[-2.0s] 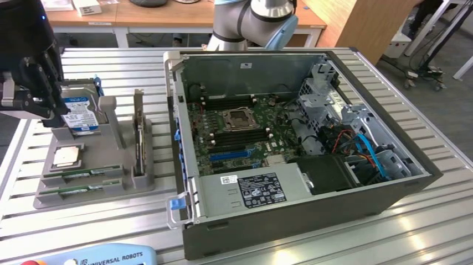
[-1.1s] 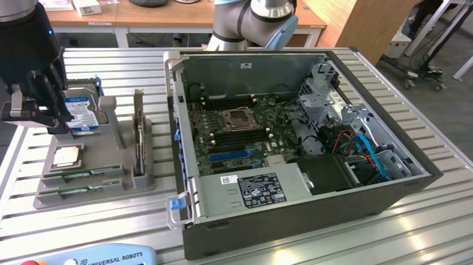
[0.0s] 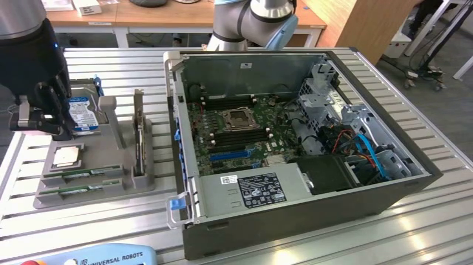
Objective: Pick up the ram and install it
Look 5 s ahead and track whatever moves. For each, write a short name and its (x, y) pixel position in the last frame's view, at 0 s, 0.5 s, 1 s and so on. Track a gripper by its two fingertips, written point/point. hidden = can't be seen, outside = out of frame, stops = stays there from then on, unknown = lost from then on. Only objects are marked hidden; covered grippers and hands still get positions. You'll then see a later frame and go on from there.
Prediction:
gripper: (67, 127)/(64, 138) (69, 131)/(66, 141) (71, 135)/(68, 145) (73, 138)/(70, 148) (74, 141)/(71, 151) (75, 144)/(72, 154) (75, 146)/(73, 156) (76, 148)/(73, 158) (76, 149)/(73, 159) (75, 152)/(72, 163) (75, 154)/(72, 164)

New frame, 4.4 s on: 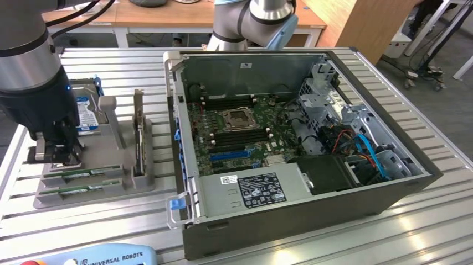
gripper: (75, 152)/(73, 162) (75, 154)/(72, 164) (75, 155)/(72, 165) (77, 158)/(74, 168) (78, 161)/(76, 171) (80, 163)/(77, 174) (80, 164)/(78, 174) (80, 166)/(77, 176) stops

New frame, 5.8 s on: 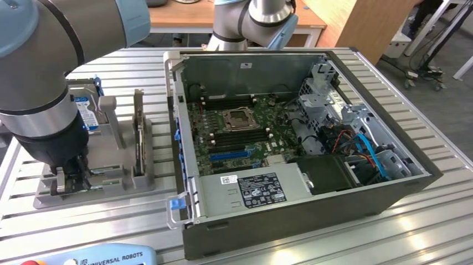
gripper: (82, 174)/(81, 184) (85, 178)/(83, 188) (85, 178)/(83, 187) (85, 177)/(84, 187) (86, 179)/(85, 189) (87, 181)/(86, 191) (88, 182)/(87, 192) (88, 182)/(87, 192) (90, 182)/(89, 192) stops

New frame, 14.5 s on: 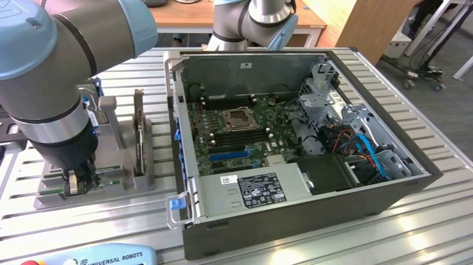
green RAM stick: (79, 188) (79, 187) (78, 186) (77, 184) (76, 181) (74, 179) (72, 176) (69, 172) (65, 167) (62, 163) (58, 158)
gripper: (91, 184)/(91, 185) (91, 183)/(91, 184) (90, 182)/(90, 182) (89, 180)/(89, 181) (88, 178)/(88, 179) (87, 176)/(87, 177) (85, 172)/(85, 173) (83, 169)/(83, 169) (80, 164)/(80, 165) (77, 159)/(77, 160) (74, 154)/(74, 155)

